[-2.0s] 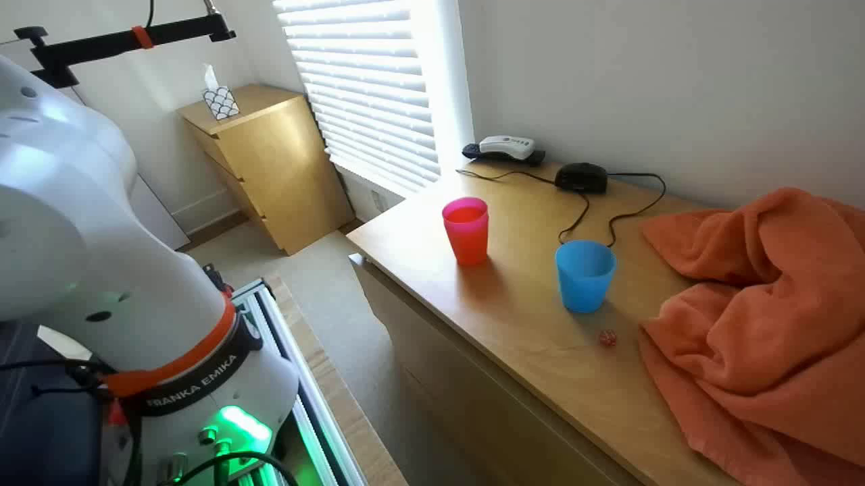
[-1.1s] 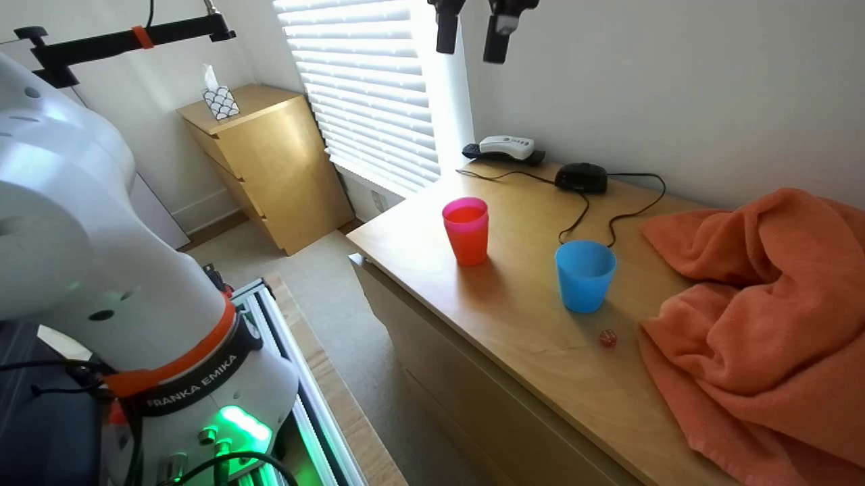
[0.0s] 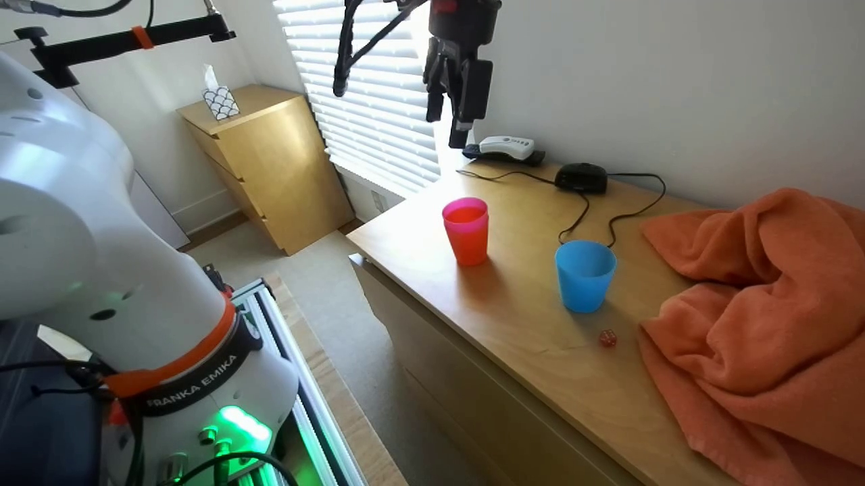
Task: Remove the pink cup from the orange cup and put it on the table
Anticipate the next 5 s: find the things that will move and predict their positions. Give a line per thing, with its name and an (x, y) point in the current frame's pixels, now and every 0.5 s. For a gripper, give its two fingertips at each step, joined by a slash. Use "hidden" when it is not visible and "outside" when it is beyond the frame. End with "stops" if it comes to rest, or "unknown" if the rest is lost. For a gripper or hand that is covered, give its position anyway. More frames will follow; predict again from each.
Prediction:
gripper: (457, 148)/(434, 125) (456, 179)/(435, 153) (455, 189)/(435, 163) (451, 198)/(430, 172) (451, 208)/(433, 184) (454, 211)/(434, 187) (450, 214)/(438, 198) (446, 208)/(445, 206) (448, 206)/(447, 205) stops

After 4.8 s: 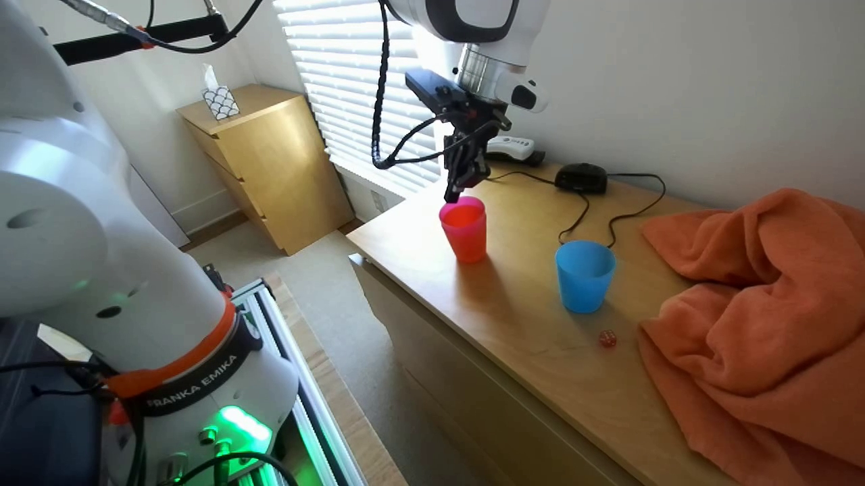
gripper: (450, 203)/(450, 202) (452, 201)/(451, 200) (447, 193)/(447, 192) (446, 188)/(445, 187) (451, 205)/(451, 204) (461, 206)/(460, 205) (467, 206)/(467, 205) (471, 205)/(471, 204) stops

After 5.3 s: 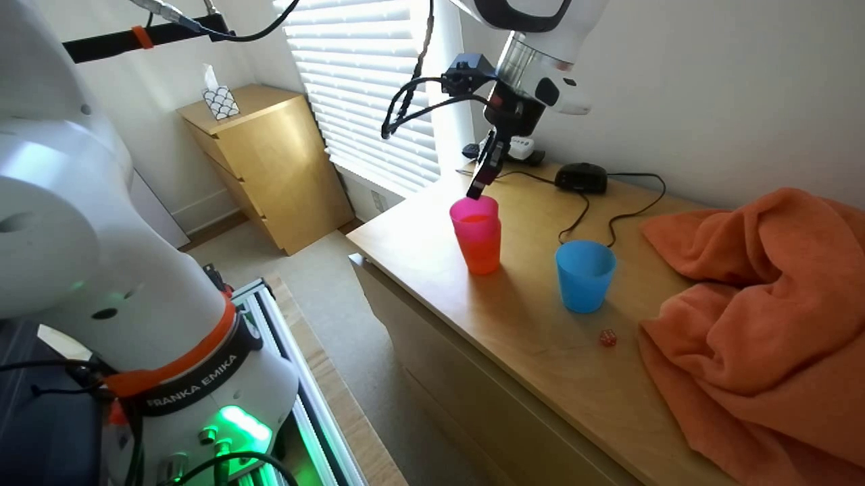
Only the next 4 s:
pink plastic cup: (474, 225) (472, 193) (471, 161) (475, 171) (480, 188) (485, 205) stops
gripper: (472, 199)/(472, 198) (464, 172)/(464, 171) (462, 133)/(462, 133) (471, 139)/(471, 139) (475, 167)/(475, 166) (482, 181)/(482, 180) (485, 187)/(486, 183) (496, 177)/(498, 159) (501, 143)/(499, 118)

